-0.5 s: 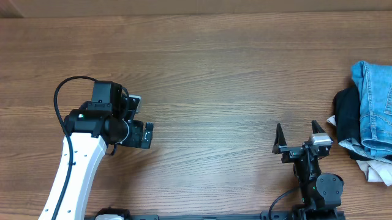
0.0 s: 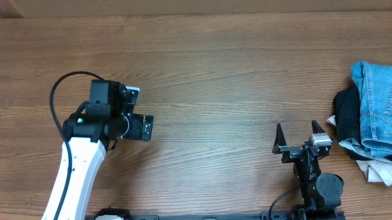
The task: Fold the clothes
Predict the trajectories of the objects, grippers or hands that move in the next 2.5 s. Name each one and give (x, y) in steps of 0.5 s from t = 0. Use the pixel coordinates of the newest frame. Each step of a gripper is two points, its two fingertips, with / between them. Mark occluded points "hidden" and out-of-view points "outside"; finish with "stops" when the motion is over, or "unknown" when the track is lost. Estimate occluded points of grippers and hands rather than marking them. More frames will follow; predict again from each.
robot's left gripper: (120, 121)/(150, 125) (113, 126)/(146, 131) (103, 122)/(139, 126) (107, 126)/(140, 131) stops

